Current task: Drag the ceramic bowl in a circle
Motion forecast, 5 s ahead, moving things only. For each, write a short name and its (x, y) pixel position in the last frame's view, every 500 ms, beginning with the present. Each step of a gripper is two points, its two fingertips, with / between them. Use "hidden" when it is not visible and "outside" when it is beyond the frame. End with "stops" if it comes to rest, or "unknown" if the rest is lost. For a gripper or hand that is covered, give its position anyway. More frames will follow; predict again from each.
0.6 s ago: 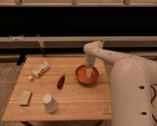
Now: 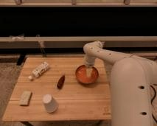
orange ceramic bowl: (87, 75) (87, 75) (87, 75) (87, 75) (87, 75) (87, 75) (89, 75) (94, 73) (88, 70) (81, 73) (81, 78)
robot's right gripper: (87, 78)/(83, 66) (87, 77)/(83, 66) (87, 77)/(83, 66) (87, 77)/(83, 65) (89, 72)/(85, 61) (88, 72)/(86, 64) (88, 69)/(88, 68) (93, 66)/(93, 65) (87, 63)/(87, 62) (79, 66)/(79, 65) (78, 69)/(78, 68)

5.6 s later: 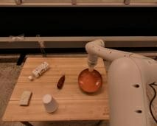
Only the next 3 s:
orange ceramic bowl: (90, 81) (93, 76) (87, 75) (81, 73) (82, 75) (82, 76) (83, 78)
robot's right gripper: (89, 71)/(89, 70) (92, 67)/(92, 66) (86, 64)/(86, 63) (78, 65)/(78, 64) (76, 68)/(75, 67) (82, 73)/(79, 65) (81, 74)/(77, 62)

